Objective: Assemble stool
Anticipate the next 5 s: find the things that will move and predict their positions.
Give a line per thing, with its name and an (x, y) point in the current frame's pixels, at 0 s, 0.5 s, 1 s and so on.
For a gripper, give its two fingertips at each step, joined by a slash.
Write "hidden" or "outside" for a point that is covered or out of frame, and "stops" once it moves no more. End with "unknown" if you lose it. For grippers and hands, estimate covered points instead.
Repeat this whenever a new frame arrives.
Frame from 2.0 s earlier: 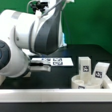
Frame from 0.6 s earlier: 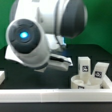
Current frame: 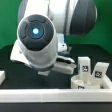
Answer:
white tagged stool leg: (45, 70) (56, 63) (63, 62) (71, 60) (80, 59) (84, 63) (77, 64) (77, 62) (80, 62) (82, 65) (81, 67)
gripper: (41, 66)/(50, 69) (51, 61)/(60, 63) (58, 60)/(68, 63) (65, 55)/(76, 57) (75, 57)/(87, 57) (78, 61)/(90, 61) (70, 62)/(82, 62) (71, 59)/(82, 59) (74, 59)/(86, 59) (76, 62)/(87, 62) (75, 64)/(86, 64)

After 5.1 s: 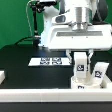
white tagged stool leg: (81, 67) (80, 69) (80, 70) (80, 70) (78, 70) stops
gripper: (75, 64)/(86, 64) (75, 66)/(85, 66) (75, 67)/(85, 67) (75, 68)/(85, 68) (70, 68)/(90, 68) (69, 60)/(90, 60) (67, 57)/(89, 57) (83, 67)/(106, 66) (78, 65)/(101, 64) (76, 65)/(99, 63) (73, 60)/(96, 59)

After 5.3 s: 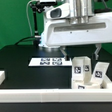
white tagged stool leg: (78, 70) (78, 70) (78, 70) (79, 70) (80, 70) (81, 70) (84, 71) (86, 71) (86, 72) (86, 73) (86, 74)
round white stool seat: (87, 83) (87, 83) (87, 83) (87, 84) (87, 84) (88, 84) (88, 84) stops
white tagged stool leg: (86, 69) (86, 69) (86, 69) (86, 69) (86, 69) (86, 69) (84, 69) (83, 69) (82, 69) stops
white tagged stool leg: (99, 74) (99, 74) (99, 74) (100, 74) (100, 74) (101, 74) (102, 73) stops
gripper: (70, 60)/(92, 59) (65, 60)/(87, 59) (66, 62)/(87, 61) (74, 64)/(87, 63) (75, 64)/(86, 64) (76, 63)/(86, 64) (81, 64)/(88, 65) (84, 64)/(88, 65) (86, 64)/(86, 66) (87, 65)/(84, 66) (89, 61)/(85, 65)

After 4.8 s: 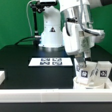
white tagged stool leg: (86, 73) (86, 74) (86, 74) (86, 74) (86, 74) (86, 74) (86, 74) (85, 74) (84, 74) (84, 75) (86, 75)
white tagged stool leg: (82, 69) (82, 69) (82, 69) (82, 69) (82, 69) (82, 69) (82, 69) (82, 70) (81, 70) (81, 70) (80, 70)
gripper: (88, 64)/(84, 67) (87, 58)/(87, 60) (81, 58)/(92, 59) (75, 59)/(93, 58) (74, 62)/(96, 60) (74, 64)/(94, 61) (79, 66)/(93, 63) (78, 67)/(91, 64) (81, 66)/(88, 65) (77, 66)/(87, 65) (81, 65)/(92, 65)

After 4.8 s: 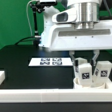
white tagged stool leg: (85, 75) (88, 75) (91, 75) (92, 75) (92, 76) stops
white tagged stool leg: (81, 70) (78, 71) (77, 72) stops
white tagged stool leg: (102, 73) (100, 72) (99, 71) (98, 71) (96, 70) stops
gripper: (78, 66)/(89, 65) (83, 65)/(95, 65) (88, 65)/(97, 66) (91, 64)/(95, 66) (94, 64)/(95, 67) (90, 63)/(95, 66) (85, 58)/(97, 58) (79, 59)/(99, 57) (78, 60)/(101, 57) (75, 63)/(97, 59) (77, 63)/(93, 60)

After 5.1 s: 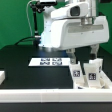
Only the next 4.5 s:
white tagged stool leg: (92, 76) (92, 76) (92, 76) (92, 76) (91, 76) (90, 76) (90, 77) (91, 77) (92, 77) (92, 77)
white tagged stool leg: (96, 70) (96, 70) (96, 70) (96, 70) (96, 70) (97, 71) (98, 71) (99, 71) stops
gripper: (76, 64)/(91, 60) (81, 67)/(89, 62) (86, 69)/(90, 64) (88, 71)/(93, 65) (89, 70)/(92, 67) (85, 70)/(92, 68) (85, 69)/(95, 68) (86, 69)/(97, 69) (87, 68)/(98, 69) (88, 68)/(99, 70)

